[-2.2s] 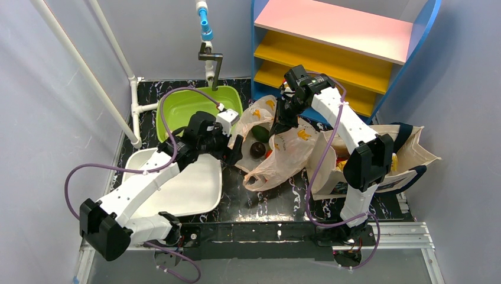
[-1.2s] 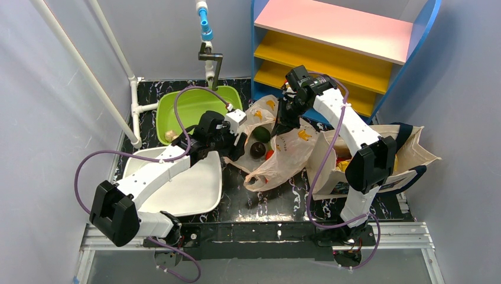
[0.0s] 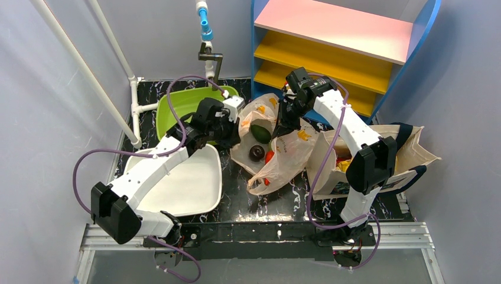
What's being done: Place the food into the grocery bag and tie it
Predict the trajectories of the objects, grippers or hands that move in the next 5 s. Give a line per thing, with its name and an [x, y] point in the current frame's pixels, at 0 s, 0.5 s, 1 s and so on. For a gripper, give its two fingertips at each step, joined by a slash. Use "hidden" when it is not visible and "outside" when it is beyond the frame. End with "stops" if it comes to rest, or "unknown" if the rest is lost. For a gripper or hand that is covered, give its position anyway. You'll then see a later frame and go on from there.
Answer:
peach plastic grocery bag: [274, 144] [275, 143] [275, 143] [273, 144] [267, 136] [265, 127] [263, 126] [265, 133] [268, 151] [268, 165] [261, 164]
robot's left gripper: [240, 140]/[241, 141] [238, 123]/[239, 123] [250, 118]/[251, 118] [254, 111]/[255, 110] [257, 90]/[258, 89] [262, 85]/[263, 83] [269, 79]/[269, 78] [267, 77]/[268, 76] [251, 90]/[252, 89] [242, 127]/[242, 126] [248, 140]/[249, 139]
robot's right gripper: [273, 137]/[273, 137] [273, 123]/[276, 124] [276, 117]/[293, 123] [276, 154]/[293, 155] [277, 174]/[294, 172] [269, 182]/[287, 178] [255, 185]/[273, 178] [254, 185]/[258, 183] [291, 156]/[291, 156] [299, 141]/[299, 141] [278, 138]/[278, 138]

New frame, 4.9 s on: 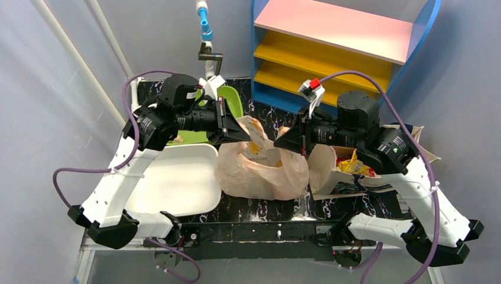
robot's left gripper: [250, 138]/[251, 138] [251, 145]/[252, 145] [243, 149]/[250, 147] [226, 152]/[240, 153] [217, 148]/[224, 150] [223, 130]/[229, 134] [238, 123]/[243, 129] [252, 127]/[255, 137] [253, 134]/[254, 145] [254, 137]/[253, 152] [255, 136]/[254, 152]
robot's right gripper: [274, 141]/[274, 141] [249, 156]/[249, 156] [250, 163]/[250, 163] [248, 166]/[248, 166] [248, 168]/[248, 168] [250, 160]/[250, 160] [249, 159]/[249, 159] [249, 156]/[249, 156] [251, 155]/[251, 155] [252, 155]/[252, 155] [255, 157]/[255, 157]

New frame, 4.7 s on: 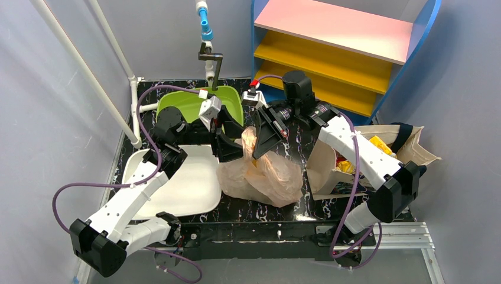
robot's left gripper: [254, 137]/[253, 152] [255, 136]/[254, 151] [256, 136]/[255, 149] [260, 136]/[260, 147] [260, 144]/[260, 145] [259, 142]/[259, 143] [258, 142]/[258, 143] [257, 143]/[257, 144] [257, 141]/[257, 142] [258, 138]/[258, 139] [258, 132]/[259, 133]
robot's right gripper: [253, 155]/[253, 155] [255, 157]/[255, 157] [253, 156]/[253, 156] [251, 156]/[251, 156] [250, 155]/[249, 156] [254, 149]/[253, 149] [261, 156]/[262, 155] [267, 147]/[267, 146] [263, 151]/[263, 151] [250, 155]/[250, 155] [241, 156]/[244, 152]

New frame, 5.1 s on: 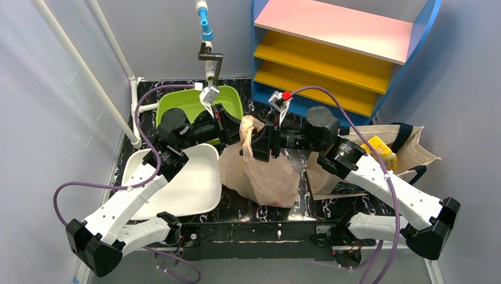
peach plastic grocery bag: [258, 164] [256, 161] [257, 157] [255, 152] [258, 153] [260, 158] [264, 169] [266, 176] stops
robot's left gripper: [256, 128]/[257, 128] [252, 123]/[253, 124] [250, 121]/[251, 121] [247, 117]/[248, 117] [246, 123]/[247, 123] [245, 130]/[246, 131] [236, 142]/[237, 142] [227, 164]/[228, 164] [224, 152]/[237, 165] [240, 151]/[246, 161] [245, 157]/[249, 165]
robot's right gripper: [239, 150]/[243, 143] [235, 142]/[243, 133] [234, 135]/[245, 125] [239, 122]/[240, 122] [253, 124]/[253, 124] [262, 127]/[262, 127] [288, 137]/[288, 137] [285, 148]/[285, 148] [283, 143]/[283, 143] stops

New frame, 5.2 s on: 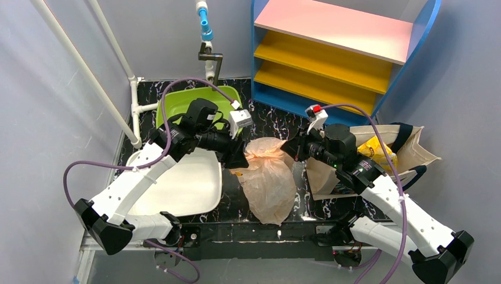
peach plastic grocery bag: [267, 177] [268, 176] [266, 173] [264, 170] [264, 170] [264, 170] [265, 170] [265, 170] [262, 171] [255, 175] [245, 181]
beige canvas tote bag: [366, 160] [366, 160] [366, 160] [366, 160] [366, 160] [366, 160] [366, 160] [365, 159] [351, 152] [337, 148] [323, 147]
robot's left gripper: [245, 157]/[249, 165] [248, 158]/[248, 159] [236, 163]/[237, 164] [228, 164]/[229, 164] [219, 149]/[235, 161] [231, 138]/[249, 151] [230, 136]/[249, 148] [222, 142]/[242, 150] [216, 144]/[237, 151] [217, 139]/[237, 153] [226, 145]/[244, 161]
robot's right gripper: [281, 144]/[281, 144] [282, 143]/[282, 143] [292, 141]/[292, 141] [290, 142]/[290, 142] [288, 138]/[290, 138] [298, 128]/[315, 129] [318, 146]/[338, 150] [321, 143]/[321, 143] [301, 126]/[301, 126] [274, 127]/[274, 127] [279, 121]/[297, 124]

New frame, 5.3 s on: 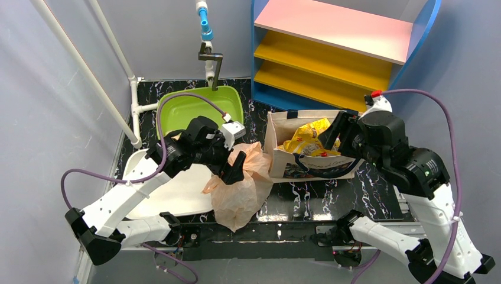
peach plastic grocery bag: [240, 184] [241, 183] [242, 173] [251, 150] [285, 128] [326, 105] [318, 130] [314, 146] [316, 150] stops
robot's left gripper: [228, 162]/[244, 178] [239, 169]/[240, 170] [239, 156]/[240, 157] [249, 122]/[250, 124] [300, 94]/[301, 95] [322, 83]/[323, 85] [311, 133]/[312, 134] [318, 145]/[319, 146] [314, 158]/[314, 159] [311, 159]/[312, 160] [309, 158]/[311, 161]
robot's right gripper: [320, 135]/[342, 140] [330, 152]/[352, 161] [329, 148]/[349, 163] [336, 164]/[336, 164] [335, 167]/[335, 167] [335, 167]/[335, 167] [334, 167]/[334, 167] [333, 168]/[333, 168] stops

